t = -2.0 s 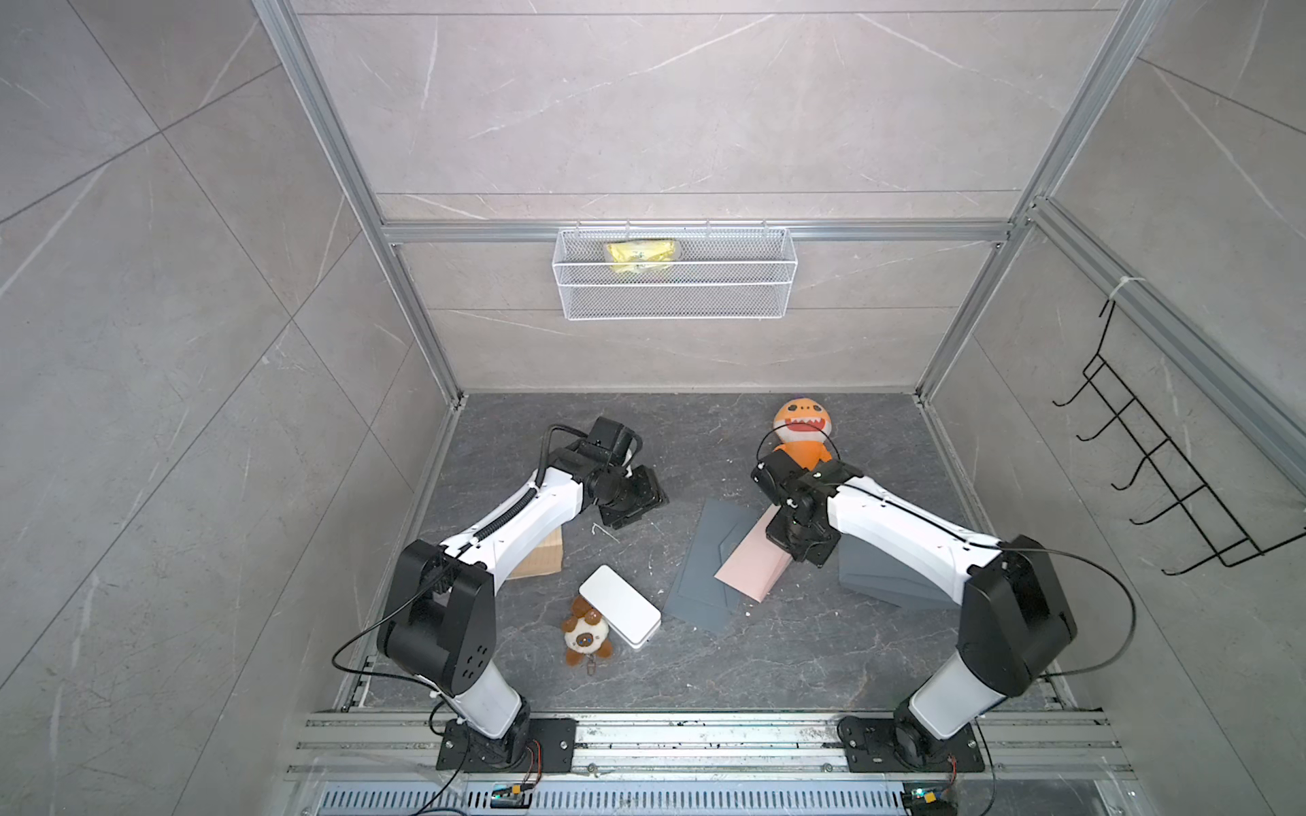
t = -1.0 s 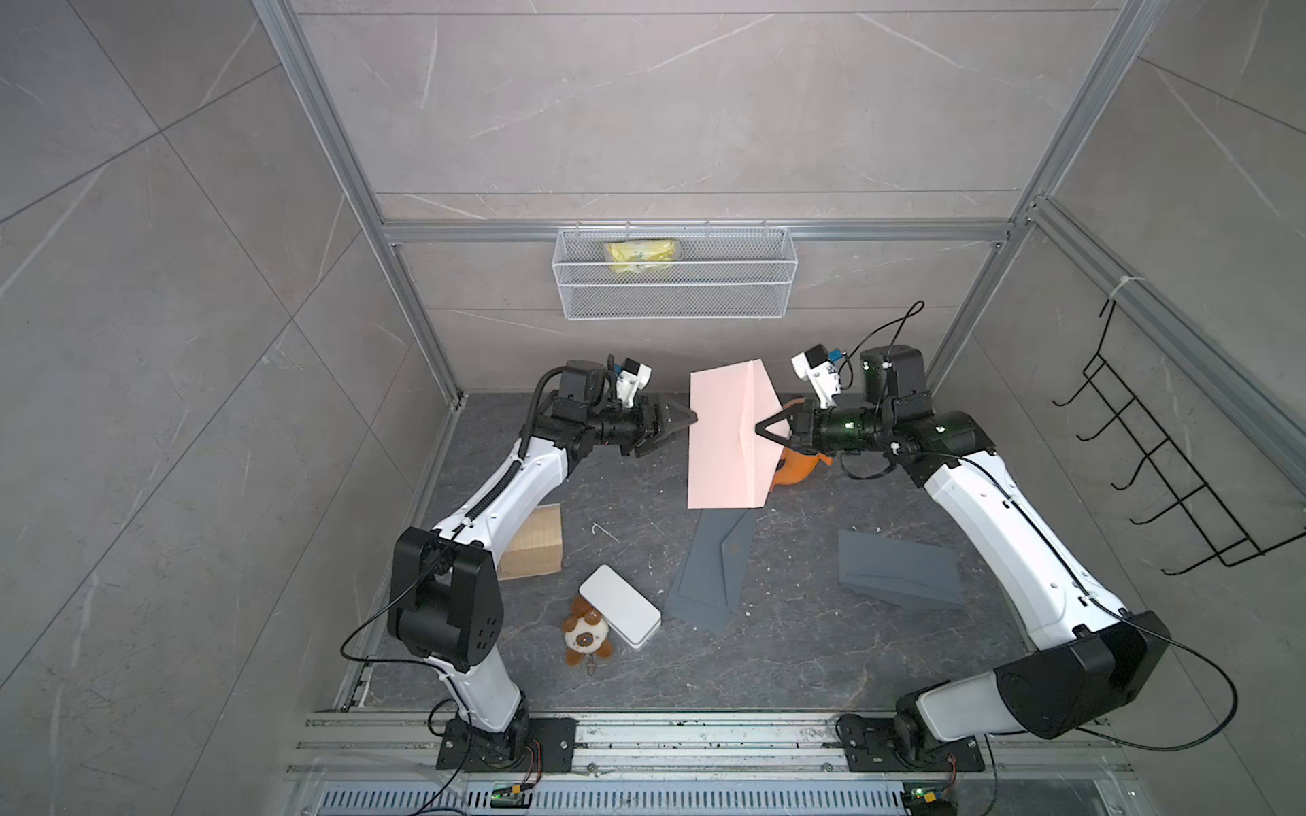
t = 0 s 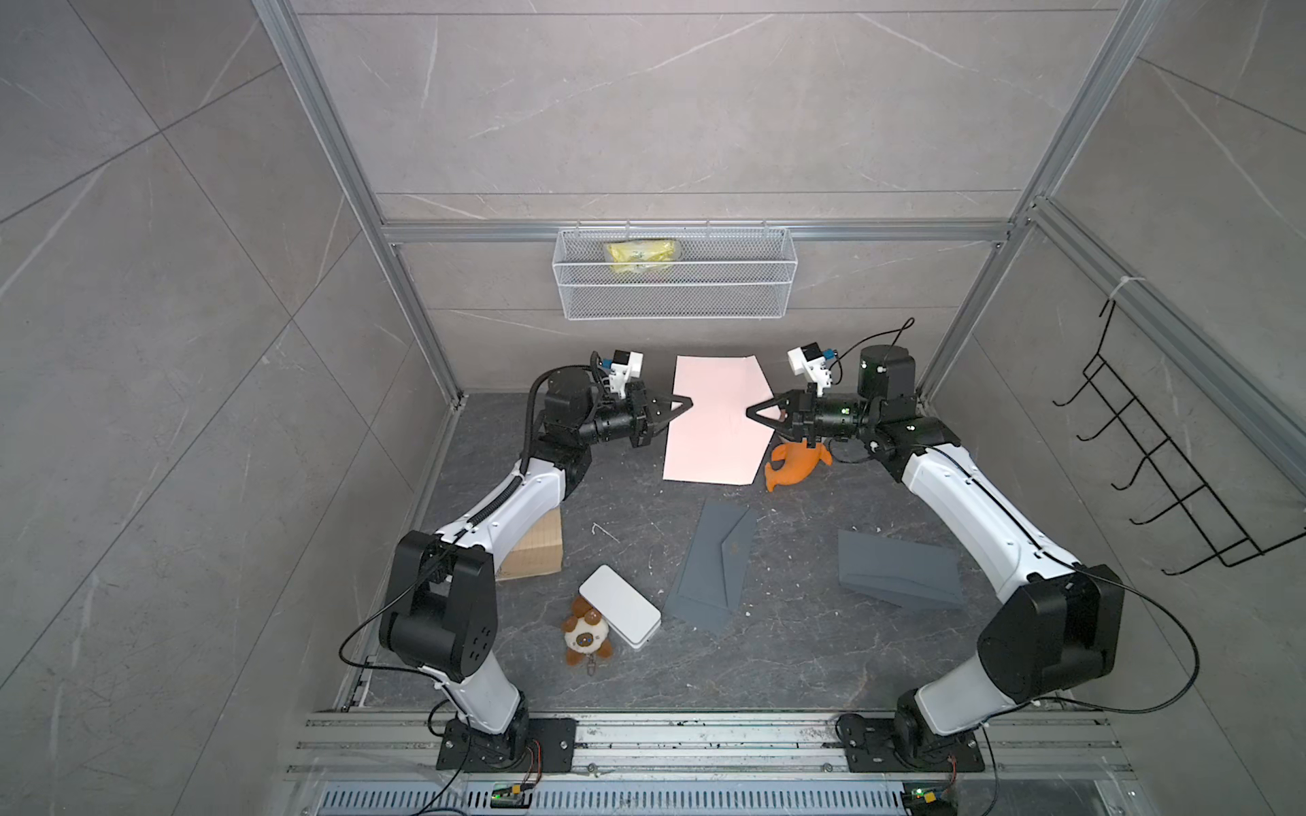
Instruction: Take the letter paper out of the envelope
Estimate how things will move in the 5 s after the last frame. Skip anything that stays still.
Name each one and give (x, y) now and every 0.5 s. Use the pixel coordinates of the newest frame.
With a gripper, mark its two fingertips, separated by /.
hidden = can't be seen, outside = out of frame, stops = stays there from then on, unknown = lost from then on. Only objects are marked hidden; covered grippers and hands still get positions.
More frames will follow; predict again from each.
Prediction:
pink envelope: (718, 420) (712, 410) (716, 406) (716, 400) (716, 395) (726, 396) (738, 399) (745, 410) (735, 411) stops
robot's left gripper: (691, 405)/(691, 405) (698, 411)/(699, 404) (702, 401)/(702, 401) (704, 394)/(704, 394) (704, 389)/(704, 388) (703, 389)/(703, 388) (685, 417)/(694, 399) (713, 394)/(717, 389) (735, 393)/(737, 391) (741, 403)/(742, 402) (736, 413)/(737, 413)
robot's right gripper: (747, 413)/(747, 414) (742, 404)/(742, 405) (746, 402)/(748, 412) (737, 415)/(737, 428) (724, 419)/(722, 431) (721, 421)/(721, 422) (744, 426)/(745, 427) (751, 442)/(752, 442) (740, 444)/(742, 444) (738, 447)/(739, 447) (736, 454)/(738, 454)

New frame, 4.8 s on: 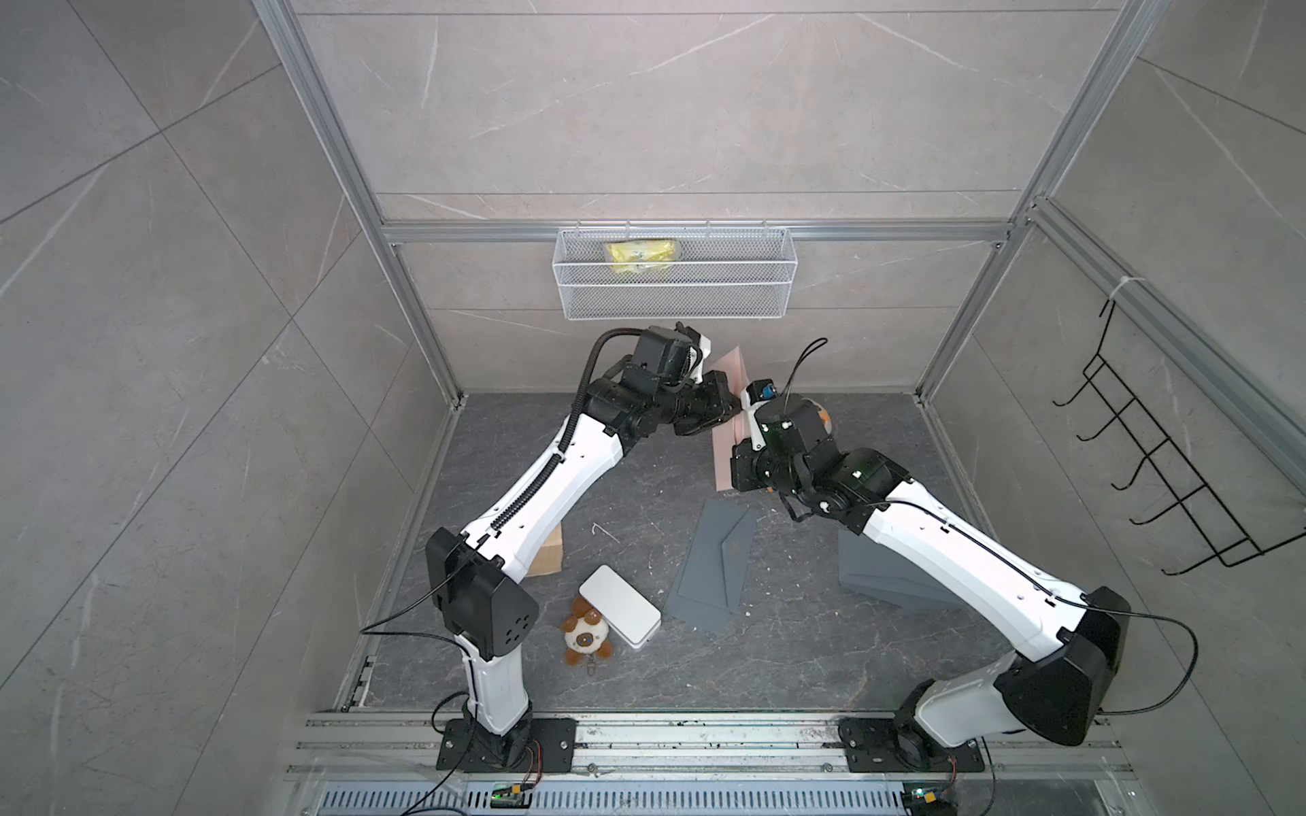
pink envelope: (733, 418) (731, 422) (726, 425) (722, 428) (718, 431) (714, 435) (710, 439) (708, 442) stops
robot's left gripper: (741, 405)/(742, 404) (732, 414)/(733, 414) (715, 414)/(719, 412) (704, 416)/(711, 413) (697, 409)/(707, 407) (690, 415)/(700, 411) (679, 419)/(690, 415) (674, 411)/(686, 407) (673, 418)/(683, 415) (679, 430)/(687, 427) (683, 430)/(683, 430)
robot's right gripper: (736, 451)/(738, 451) (738, 454)/(739, 454) (737, 455)/(738, 454) (736, 456)/(737, 456) (735, 458)/(736, 458) (734, 461)/(736, 461) (732, 464)/(734, 463) (730, 468)/(732, 467) stops

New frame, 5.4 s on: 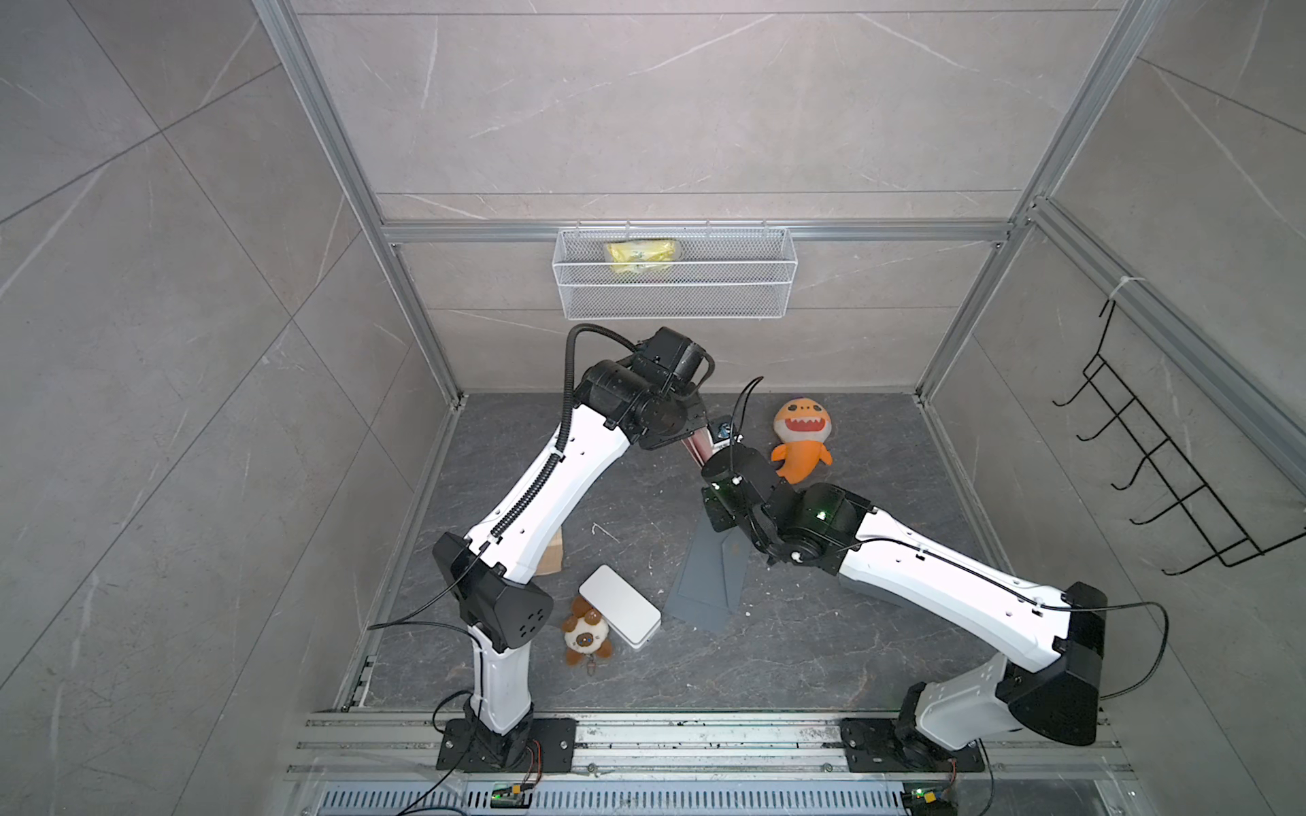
pink envelope: (702, 447) (714, 449) (747, 452) (821, 443) (859, 483) (857, 486) stops
white letter paper with blue border: (700, 443) (713, 421) (707, 414) (674, 450) (680, 471) (684, 471) (688, 465) (708, 438) (718, 418) stops
robot's left gripper: (687, 423)/(687, 423) (698, 389)/(698, 389) (678, 361)/(678, 360) (653, 423)/(653, 423) (662, 448)/(662, 448) (665, 446)/(666, 446) (672, 444)/(672, 444) (685, 409)/(685, 409) (694, 396)/(694, 395) stops
robot's right gripper: (722, 476)/(723, 476) (729, 476)/(730, 476) (746, 467)/(747, 467) (825, 455)/(826, 456) (861, 493)/(862, 494) (857, 506)/(861, 520) (866, 497)/(878, 524) (816, 408)/(836, 437) (764, 414)/(768, 441) (751, 426)/(755, 447) (751, 421)/(755, 440)

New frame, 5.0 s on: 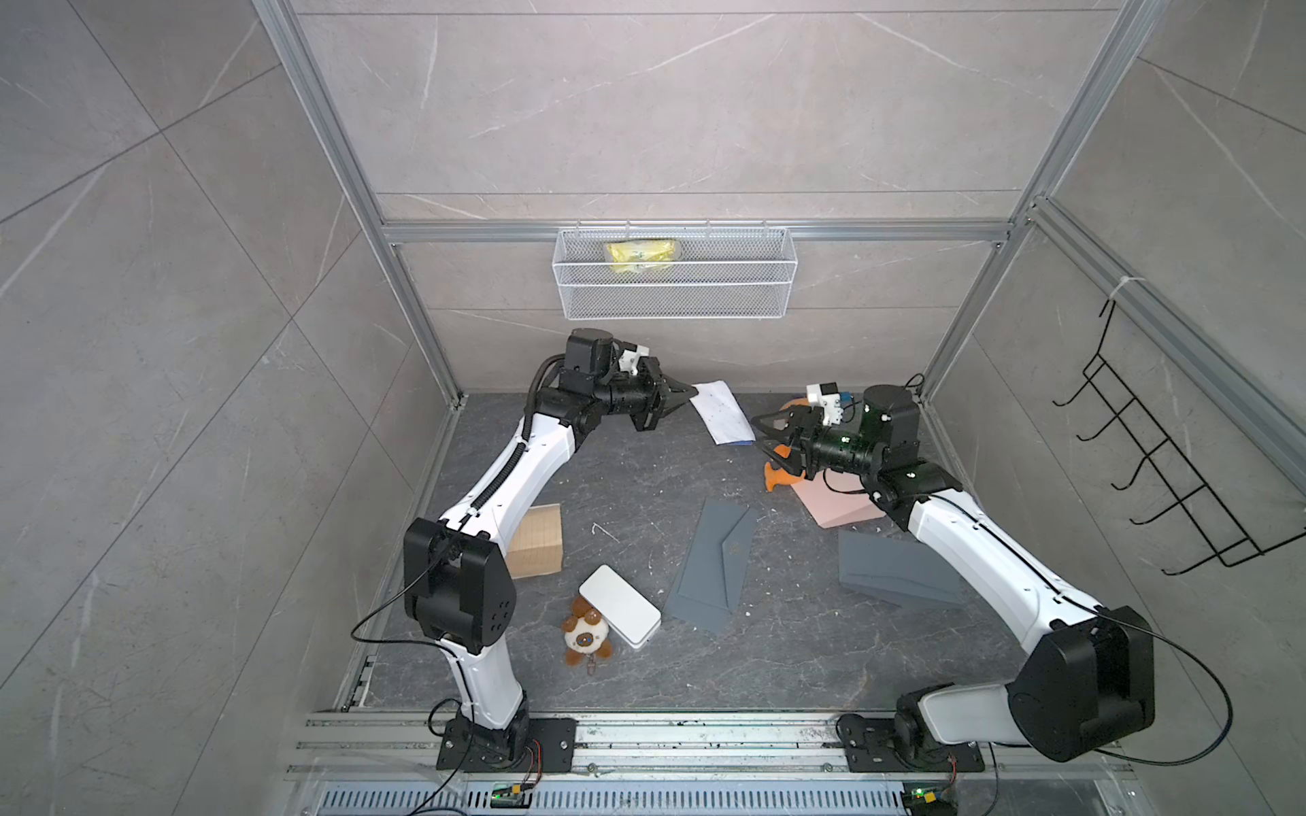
white letter paper with blue border: (722, 412) (724, 410) (731, 408) (735, 408) (737, 409) (727, 418) (707, 442) (690, 447) (684, 450) (684, 443) (669, 430)
robot's left gripper: (695, 392)/(695, 392) (697, 393)/(697, 392) (705, 393)/(705, 393) (712, 397)/(712, 396) (710, 405)/(715, 393) (685, 415)/(698, 387) (675, 433)/(690, 403) (673, 441)/(680, 427) (677, 425)/(677, 425) (675, 407)/(675, 407) (661, 391)/(661, 391)
robot's right gripper: (751, 421)/(755, 440) (751, 412)/(751, 430) (742, 404)/(740, 422) (730, 405)/(729, 418) (728, 413)/(728, 414) (727, 431)/(729, 430) (705, 452)/(706, 451) (692, 453)/(693, 451) (688, 459)/(688, 458) (690, 479)/(698, 458) (696, 501)/(722, 467)

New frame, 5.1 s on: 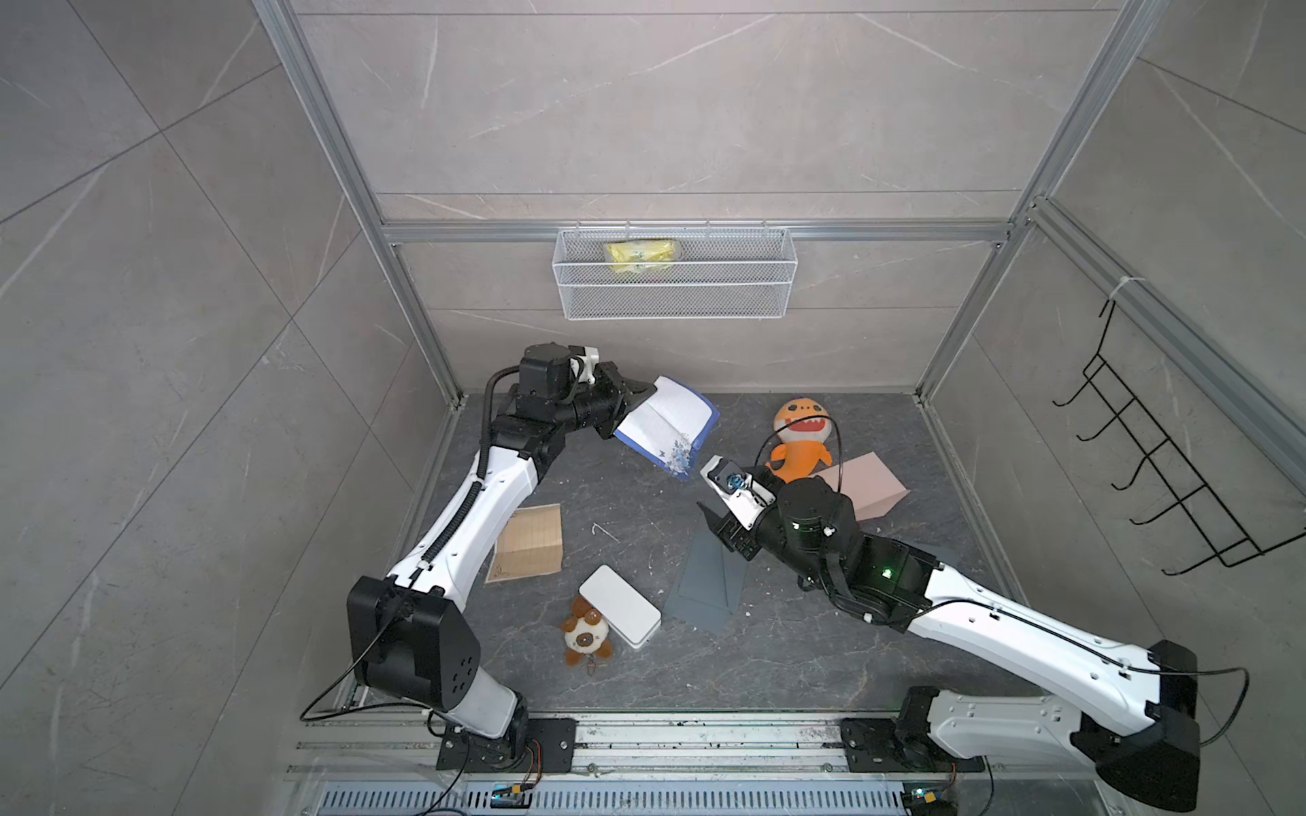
white letter paper with blue border: (665, 426) (607, 433) (545, 447) (523, 457) (526, 470) stops
robot's left gripper: (652, 388)/(652, 388) (578, 392)/(578, 392) (534, 421)/(534, 421) (513, 433)/(513, 433) (508, 452)/(509, 451) (502, 456)/(511, 448) (495, 466)/(513, 449) (538, 441)/(557, 424) (623, 491)/(638, 476) (620, 543)/(634, 526) (619, 554)/(632, 537)
robot's right gripper: (700, 503)/(729, 469) (696, 494)/(727, 477) (694, 480)/(720, 477) (696, 478)/(722, 478) (694, 479)/(720, 480) (698, 481)/(725, 483) (712, 485)/(742, 488) (736, 501)/(774, 500) (709, 540)/(747, 528) (716, 564)/(749, 555) (720, 560)/(743, 553)

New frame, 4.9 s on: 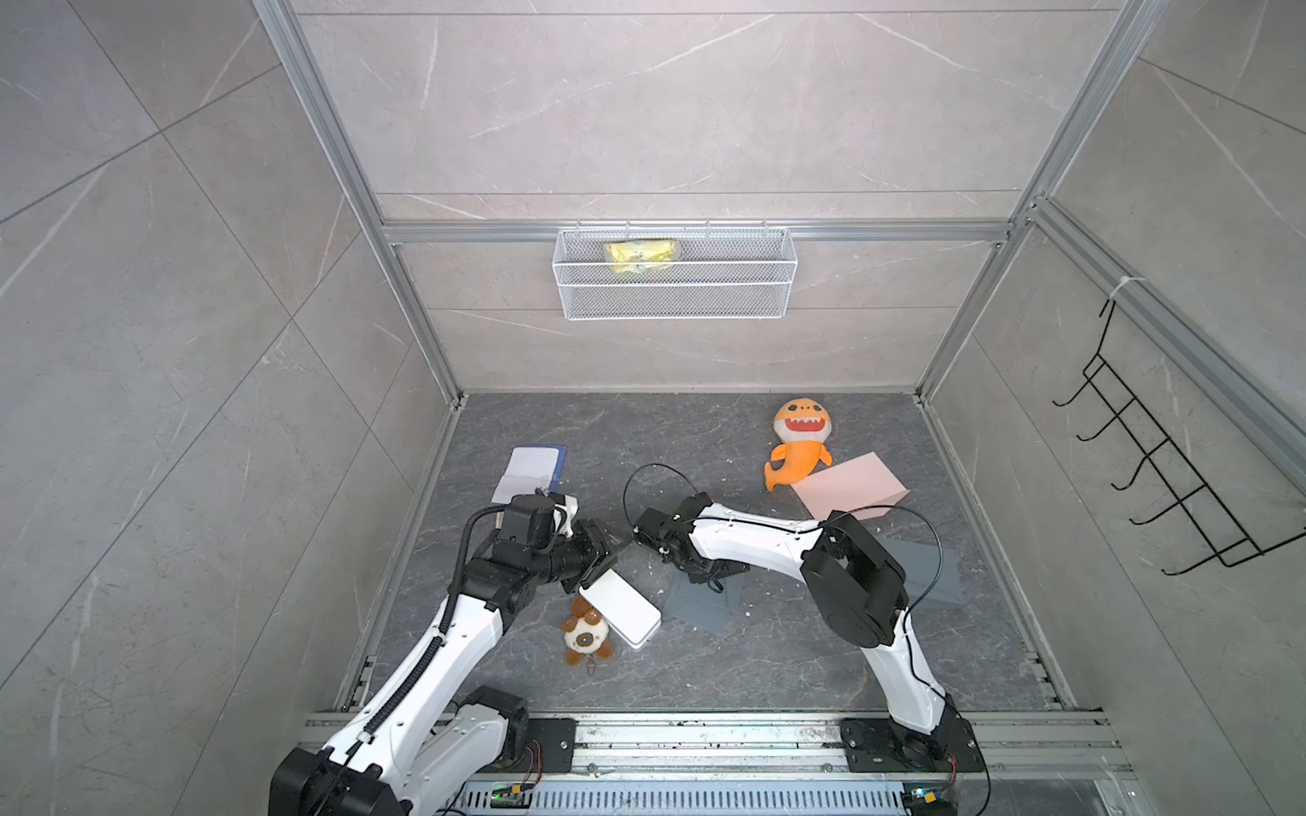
grey-blue envelope: (714, 561) (714, 561) (714, 561) (723, 535) (734, 477) (726, 436) (716, 414) (711, 409) (708, 406) (710, 397) (712, 394)
robot's left gripper: (619, 554)/(632, 536) (619, 556)/(631, 540) (621, 558)/(632, 544) (631, 542)/(645, 523) (660, 477)/(678, 454) (677, 448)/(692, 425) (681, 430)/(691, 411) (687, 404)/(687, 404) (686, 401)/(686, 401) (692, 386)/(692, 386) (693, 383)/(693, 383)
robot's right gripper: (719, 563)/(745, 555) (724, 557)/(742, 551) (736, 552)/(738, 551) (742, 513)/(743, 513) (766, 451)/(767, 451) (761, 418)/(761, 418) (754, 399)/(754, 400) (751, 394)/(751, 395) (749, 411)/(748, 426) (736, 428)/(736, 444) (728, 424)/(726, 438)

